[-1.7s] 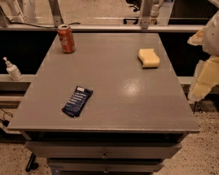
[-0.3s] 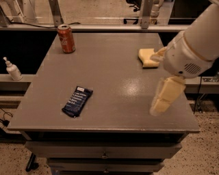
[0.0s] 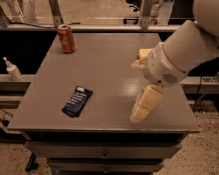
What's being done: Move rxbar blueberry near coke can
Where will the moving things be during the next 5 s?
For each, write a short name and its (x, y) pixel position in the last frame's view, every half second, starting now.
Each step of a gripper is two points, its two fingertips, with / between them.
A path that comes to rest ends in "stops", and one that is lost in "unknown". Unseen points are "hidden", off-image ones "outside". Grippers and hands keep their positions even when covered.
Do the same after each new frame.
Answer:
dark blue rxbar snack bar: (78, 102) (78, 102) (78, 102) (78, 102) (78, 102) (78, 102) (78, 102) (78, 102) (78, 100) (78, 97) (80, 94)
robot gripper: (134, 121)/(132, 65) (121, 124)/(121, 69) (108, 125)/(109, 73) (92, 125)/(94, 77) (76, 128)/(81, 81) (67, 129)/(73, 83) (66, 126)/(73, 81) (75, 123)/(80, 78) (76, 117)/(81, 80) (76, 110)/(79, 84) (77, 105)/(80, 86)

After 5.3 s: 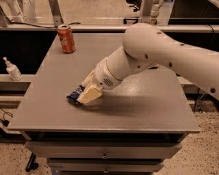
dark blue rxbar snack bar: (81, 92) (90, 88) (90, 88) (90, 88) (90, 88) (90, 88) (90, 88) (90, 88) (90, 88) (89, 84) (86, 75)
robot gripper: (79, 101)/(82, 86) (86, 87)/(86, 84) (90, 85)/(90, 82) (91, 87)/(91, 83) (88, 90)/(89, 86) (88, 99)/(92, 76) (89, 108)/(96, 67) (88, 104)/(93, 74) (89, 102)/(91, 80) (89, 90)/(90, 79) (86, 81)/(86, 70)

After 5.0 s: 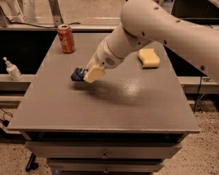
dark blue rxbar snack bar: (86, 75) (85, 72) (86, 69) (85, 64) (83, 54) (80, 55) (79, 58) (80, 59) (80, 57) stops
robot gripper: (86, 81)/(86, 70) (85, 76)/(86, 66) (86, 73)/(87, 64) (86, 69)/(87, 59) (83, 59)/(84, 50) (80, 60)/(81, 51) (79, 63)/(80, 54) (80, 63)/(81, 54) (79, 61)/(81, 52) stops

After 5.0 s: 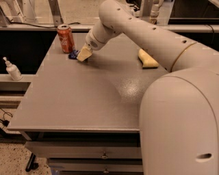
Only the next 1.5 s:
robot gripper: (78, 60)/(80, 51) (78, 66)/(84, 46) (82, 67)/(91, 40) (89, 66)/(100, 35)

